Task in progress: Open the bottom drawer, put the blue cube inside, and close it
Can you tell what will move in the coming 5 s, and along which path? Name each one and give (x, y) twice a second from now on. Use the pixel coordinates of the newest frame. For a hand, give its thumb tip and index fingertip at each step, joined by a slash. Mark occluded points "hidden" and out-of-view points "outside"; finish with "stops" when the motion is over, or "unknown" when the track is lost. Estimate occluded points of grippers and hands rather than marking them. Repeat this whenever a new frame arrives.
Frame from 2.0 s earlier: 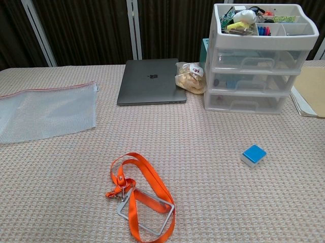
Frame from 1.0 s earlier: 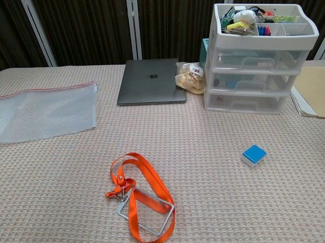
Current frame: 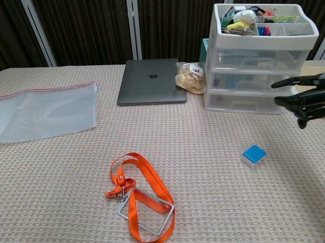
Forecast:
clear plastic drawer: (244, 99) (244, 99) (244, 99) (244, 99) (244, 99) (244, 99) (244, 99) (244, 99) (244, 99) (243, 100) (241, 106)
five-fingered robot hand: (275, 100)/(272, 86) (235, 108)/(237, 103) (223, 109)/(226, 107) (224, 107)/(227, 106) (229, 105)/(233, 103) (233, 100)/(236, 101) (232, 102)/(235, 103) (236, 101)/(239, 103) (232, 100)/(234, 104) (233, 103)/(233, 107) (229, 110)/(229, 114)

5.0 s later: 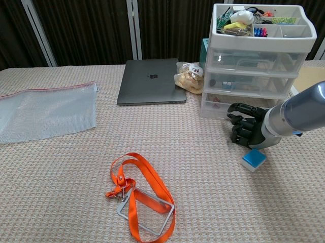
blue and white cube: (253, 159) (253, 167) stops
clear plastic drawer: (241, 106) (239, 111) (239, 111) (239, 111) (239, 112) (238, 115) (237, 120) stops
five-fingered robot hand: (229, 110)/(229, 114) (223, 114)/(224, 120) (228, 115)/(230, 114) (247, 113)/(248, 109) (266, 124)/(266, 115) (267, 133)/(264, 127) (262, 139)/(259, 130) (257, 149)/(256, 126) (262, 177)/(256, 142) (263, 185)/(258, 153) (259, 188)/(256, 158)

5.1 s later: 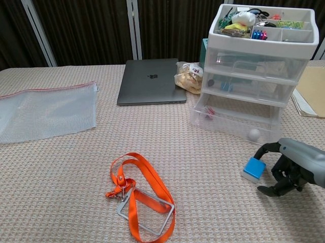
blue and white cube: (253, 170) (247, 176) (246, 177) (245, 175) (244, 149) (252, 110) (256, 118) (261, 117) (261, 117) hidden hidden
five-fingered robot hand: (258, 188)/(255, 159) (258, 180)/(258, 169) (254, 184)/(252, 169) (248, 182)/(245, 164) (246, 154)/(244, 136) (254, 111)/(254, 94) (263, 114)/(262, 92) (265, 124)/(257, 102) (262, 148)/(234, 116) (256, 153)/(220, 132) (256, 148)/(224, 133)

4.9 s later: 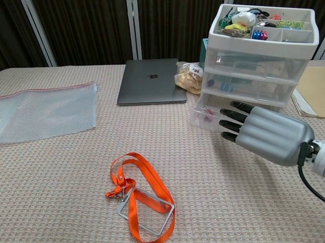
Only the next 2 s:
clear plastic drawer: (236, 120) (239, 112) (241, 107) (243, 104) (245, 103)
five-fingered robot hand: (254, 149)/(222, 135) (264, 142)/(234, 127) (279, 137)/(248, 122) (294, 135)/(262, 117) (311, 135)/(279, 114)

